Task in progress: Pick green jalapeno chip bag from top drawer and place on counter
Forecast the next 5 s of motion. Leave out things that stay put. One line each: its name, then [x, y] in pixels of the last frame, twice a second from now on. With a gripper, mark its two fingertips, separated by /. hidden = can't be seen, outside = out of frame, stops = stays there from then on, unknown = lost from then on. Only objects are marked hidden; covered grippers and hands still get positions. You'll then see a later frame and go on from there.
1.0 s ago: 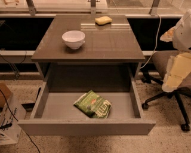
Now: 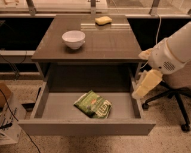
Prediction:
green jalapeno chip bag: [93, 105] [93, 105] [93, 105] [93, 105] [93, 105] [93, 105] [93, 105] [93, 105] [92, 103] [94, 92] [99, 73]
robot gripper: [135, 97]/[139, 56] [128, 98]/[134, 60] [121, 99]/[129, 64] [115, 100]/[124, 69] [110, 104]/[119, 77] [105, 108]/[115, 86] [100, 112]/[110, 94] [97, 111]/[104, 98] [96, 103]/[98, 99] [97, 89]/[99, 86] [103, 71]/[104, 67]

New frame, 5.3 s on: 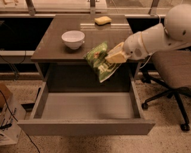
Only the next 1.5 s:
green jalapeno chip bag: [102, 61] [109, 46] [114, 41] [110, 43]
robot gripper: [106, 59]/[108, 54] [112, 43]/[114, 39] [116, 37]/[118, 34] [113, 42]/[115, 39]

